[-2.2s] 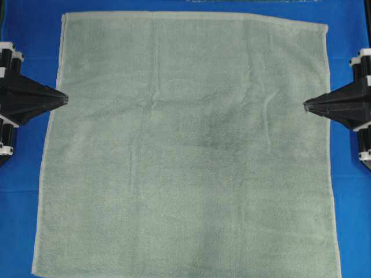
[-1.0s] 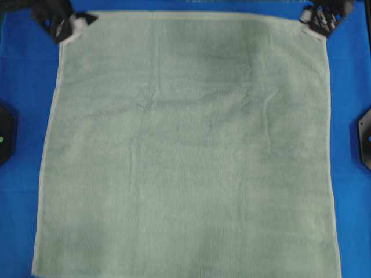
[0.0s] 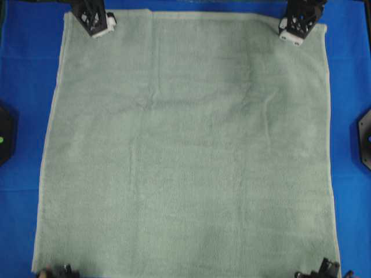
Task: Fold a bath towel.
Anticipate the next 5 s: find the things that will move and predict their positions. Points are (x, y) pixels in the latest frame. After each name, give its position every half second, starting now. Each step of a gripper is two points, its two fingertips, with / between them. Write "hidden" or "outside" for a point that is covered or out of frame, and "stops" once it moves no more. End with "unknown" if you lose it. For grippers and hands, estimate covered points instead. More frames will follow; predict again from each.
pale green bath towel: (189, 146) (189, 146) (189, 145) (188, 158) (187, 188) (188, 205) (188, 207) (188, 209) stops
robot's left gripper: outside/(115, 29) (112, 22)/(113, 27) (96, 5)/(98, 10) (93, 58)/(94, 64) (86, 187)/(86, 193) (86, 263)/(85, 270) (82, 276)/outside (88, 249)/outside (88, 165)/(88, 201) (91, 128)/(95, 161) (96, 130)/(100, 160)
robot's right gripper: (278, 35)/(287, 11) (280, 31)/(284, 20) (288, 12)/outside (288, 63)/(292, 51) (295, 200)/(297, 187) outside/(305, 266) outside outside/(307, 266) (304, 196)/(316, 163) (299, 162)/(312, 134) (289, 161)/(302, 135)

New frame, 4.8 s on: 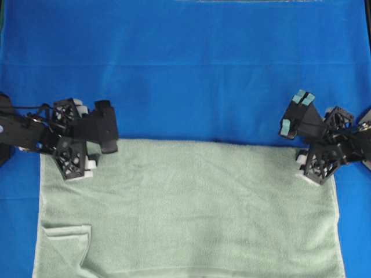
pale green bath towel: (188, 211) (188, 211) (184, 195) (180, 166) (210, 133) (208, 118) (248, 140) (259, 160) (202, 142) (190, 139) (181, 136)
robot's left gripper: (95, 129)/(99, 160) (97, 145)/(98, 153) (83, 127)/(85, 135) (51, 123)/(53, 132) (91, 195)/(91, 206) (116, 207)/(116, 219) (160, 267)/outside (154, 262)/(154, 275) (83, 162)/(86, 170) (64, 136)/(69, 145) (48, 118)/(65, 150)
robot's right gripper: (292, 161)/(305, 134) (291, 155)/(297, 144) (288, 139)/(295, 126) (298, 109)/(307, 93) (275, 8)/outside outside (353, 15)/outside (340, 21)/(357, 6) (257, 3)/outside (232, 7)/outside (257, 13)/outside

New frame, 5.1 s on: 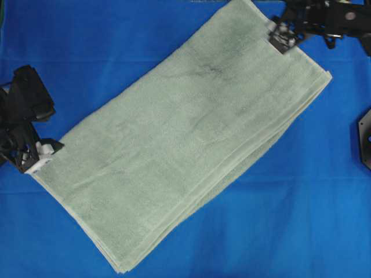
pale green bath towel: (181, 136) (181, 136) (181, 136) (181, 137) (177, 140) (153, 156) (149, 158) stops
robot's left gripper: (47, 117)/(64, 150) (47, 118)/(64, 150) (50, 119)/(67, 151) (50, 119)/(66, 151) (52, 119)/(68, 151) (52, 119)/(68, 152) (52, 119)/(68, 152) (58, 120)/(69, 155) (82, 174)/(60, 212) (91, 206)/(64, 240) (113, 218)/(90, 248)
robot's right gripper: (269, 26)/outside (278, 51)/(301, 24) (281, 58)/(303, 36) (285, 55)/(295, 45) (250, 81)/(260, 69) (172, 147)/(179, 131) (169, 146)/(176, 132) (160, 148)/(177, 115) (202, 120)/(220, 88) (207, 111)/(227, 80) (212, 109)/(231, 78)

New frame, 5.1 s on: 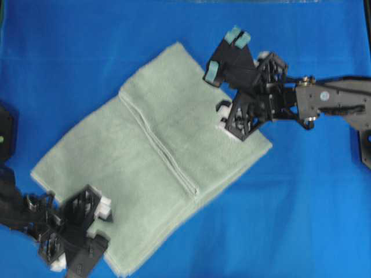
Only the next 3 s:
pale green bath towel: (149, 158) (150, 154) (161, 145) (174, 135) (188, 125) (190, 123) (190, 123)
robot's left gripper: (112, 218)/(90, 247) (100, 215)/(94, 221) (98, 183)/(92, 189) (182, 128)/(175, 131) (234, 113)/(227, 116) (247, 103)/(230, 128) (232, 88)/(219, 127)
robot's right gripper: (212, 109)/(231, 78) (213, 109)/(233, 78) (225, 111)/(244, 79) (239, 110)/(258, 77) (267, 105)/(286, 72) (271, 101)/(290, 69) (266, 104)/(284, 70)

